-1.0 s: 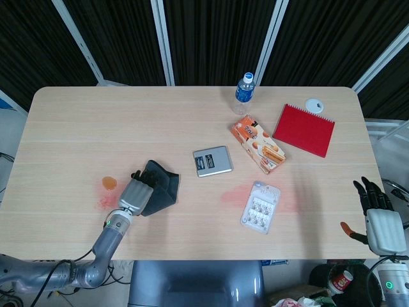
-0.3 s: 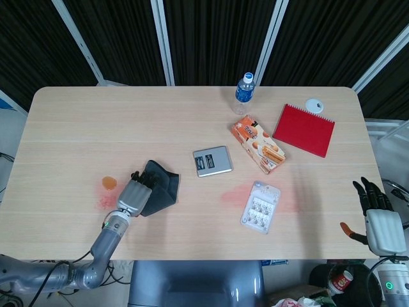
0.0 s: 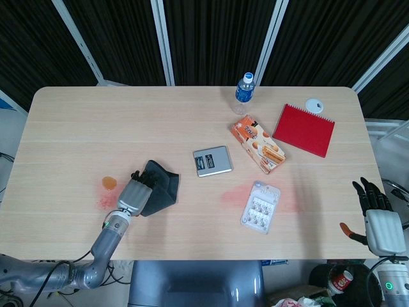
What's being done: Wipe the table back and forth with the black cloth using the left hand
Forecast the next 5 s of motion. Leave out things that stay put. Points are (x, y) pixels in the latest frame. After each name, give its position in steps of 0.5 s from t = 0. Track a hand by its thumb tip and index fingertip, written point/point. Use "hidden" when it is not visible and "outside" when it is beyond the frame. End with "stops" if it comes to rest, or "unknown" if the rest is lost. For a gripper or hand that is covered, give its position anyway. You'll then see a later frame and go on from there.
black cloth with yellow lining: (158, 188) (158, 189) (157, 188) (136, 184) (102, 180) (95, 182) (121, 183) (142, 187) (126, 185) (104, 185) (117, 191)
left robot hand: (149, 196)/(157, 180) (150, 195)/(155, 184) (151, 194)/(155, 187) (129, 189)/(133, 182) (95, 184)/(99, 177) (89, 185)/(94, 178) (116, 189)/(120, 182) (145, 195)/(150, 189) (118, 190)/(122, 183) (94, 190)/(99, 183) (114, 201)/(120, 195)
right robot hand: (341, 224)/(353, 182) (341, 224)/(353, 182) (341, 224)/(354, 182) (340, 224)/(353, 183) (339, 224)/(351, 183) (335, 223)/(346, 182) (331, 223)/(341, 182) (331, 224)/(342, 182) (330, 223)/(340, 182) (327, 222)/(336, 181) (324, 221)/(333, 181)

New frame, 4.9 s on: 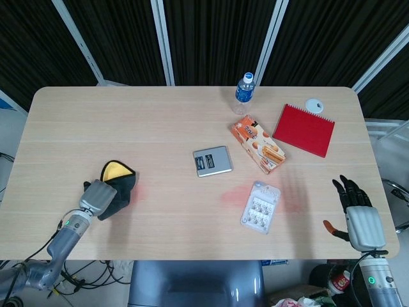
black cloth with yellow lining: (113, 189) (129, 194) (136, 186) (116, 173) (104, 173) (112, 187) (121, 193) (140, 194) (116, 189) (95, 186) (119, 186)
left robot hand: (108, 200)/(113, 193) (135, 204)/(141, 198) (143, 186)/(148, 180) (115, 170)/(119, 162) (100, 172)/(105, 164) (113, 194)/(118, 188) (123, 204)/(129, 198) (143, 207)/(148, 201) (116, 200)/(121, 193) (95, 195)/(100, 188) (125, 197)/(130, 190)

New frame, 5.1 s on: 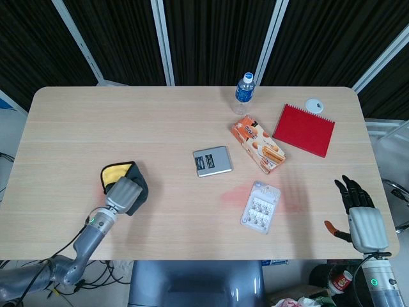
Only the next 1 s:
black cloth with yellow lining: (125, 187) (174, 185) (172, 198)
left robot hand: (133, 198)/(139, 191) (172, 189)/(178, 182) (145, 204)/(166, 164)

